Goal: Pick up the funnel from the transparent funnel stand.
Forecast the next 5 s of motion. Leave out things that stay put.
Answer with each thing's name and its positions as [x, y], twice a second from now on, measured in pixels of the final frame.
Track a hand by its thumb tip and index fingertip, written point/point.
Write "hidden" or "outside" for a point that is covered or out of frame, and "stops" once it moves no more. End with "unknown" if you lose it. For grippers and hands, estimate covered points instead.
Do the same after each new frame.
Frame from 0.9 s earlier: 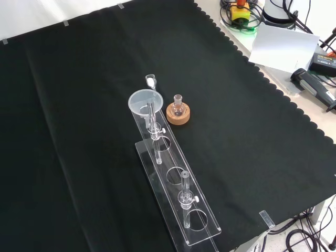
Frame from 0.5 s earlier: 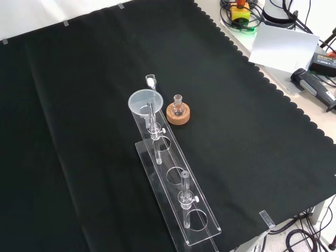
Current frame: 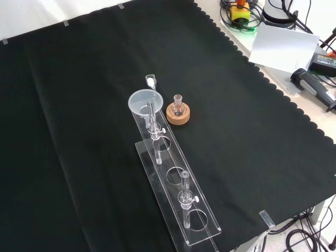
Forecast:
five-fingered robot hand: outside outside [203, 18]/[138, 7] [198, 37]/[132, 28] [190, 47]/[124, 35] [183, 69]/[118, 60] [182, 85]/[118, 81] [182, 95]/[120, 94] [183, 102]/[123, 104] [180, 106]/[120, 109] [175, 107]/[116, 110]

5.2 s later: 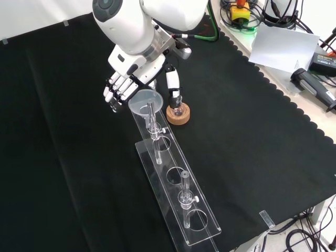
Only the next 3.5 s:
translucent plastic funnel: [145, 104] [145, 104] [145, 104] [145, 104] [145, 102] [145, 92] [145, 78] [145, 64]
five-fingered robot hand: [174, 108]/[116, 110] [172, 108]/[116, 110] [170, 109]/[116, 110] [167, 110]/[118, 111] [164, 108]/[120, 106] [164, 98]/[120, 95] [164, 85]/[119, 81] [163, 71]/[119, 66]

